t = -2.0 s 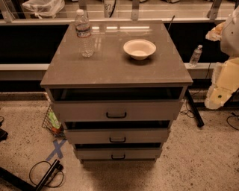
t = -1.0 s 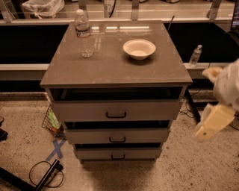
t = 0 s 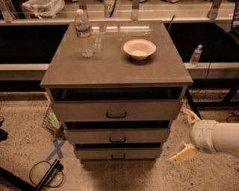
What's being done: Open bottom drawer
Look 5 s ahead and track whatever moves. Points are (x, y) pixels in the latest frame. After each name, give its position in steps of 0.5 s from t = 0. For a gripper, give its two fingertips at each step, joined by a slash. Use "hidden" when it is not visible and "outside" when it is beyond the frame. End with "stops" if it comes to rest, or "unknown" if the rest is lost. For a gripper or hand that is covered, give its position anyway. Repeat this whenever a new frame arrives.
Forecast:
robot gripper with yellow fingers: (186, 110)/(169, 161) (183, 112)/(167, 161) (177, 119)/(162, 168) (166, 137)/(153, 182) (155, 151)/(145, 190) (149, 154)/(140, 190) (146, 154)/(138, 190) (143, 153)/(136, 188) (142, 149)/(136, 181) (142, 145)/(135, 173) (142, 144)/(134, 171)

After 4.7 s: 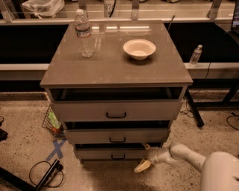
grey drawer with black handle: (118, 151) (118, 151) (118, 151) (118, 152) (117, 155) (117, 157) (117, 158) (117, 160) (117, 161) (117, 165) (118, 165)
robot gripper with yellow fingers: (142, 144)/(135, 171) (141, 144)/(133, 170) (141, 144)/(132, 169) (141, 146)/(132, 168) (140, 152)/(135, 167) (139, 156)/(136, 167) (138, 160)/(136, 166) (139, 163)/(138, 170) (139, 165)/(139, 172) (140, 173)/(139, 180) (140, 173)/(139, 181)

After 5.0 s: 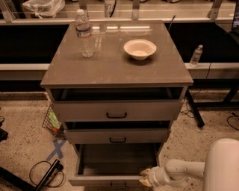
robot gripper with yellow fingers: (140, 173)/(139, 181) (141, 176)/(140, 183) (141, 176)/(139, 186) (141, 175)/(137, 189) (144, 170)/(138, 190) (146, 167)/(137, 190) (143, 165)/(136, 180) (140, 160)/(137, 166) (140, 158)/(138, 164) (140, 158)/(138, 164) (137, 162)/(136, 167)

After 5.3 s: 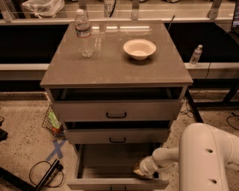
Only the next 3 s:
robot gripper with yellow fingers: (135, 166)/(133, 171) (133, 173)/(131, 178) (133, 176)/(132, 181) (133, 180)/(132, 185) (133, 181)/(131, 186) (134, 178)/(131, 188) (139, 170)/(133, 190)

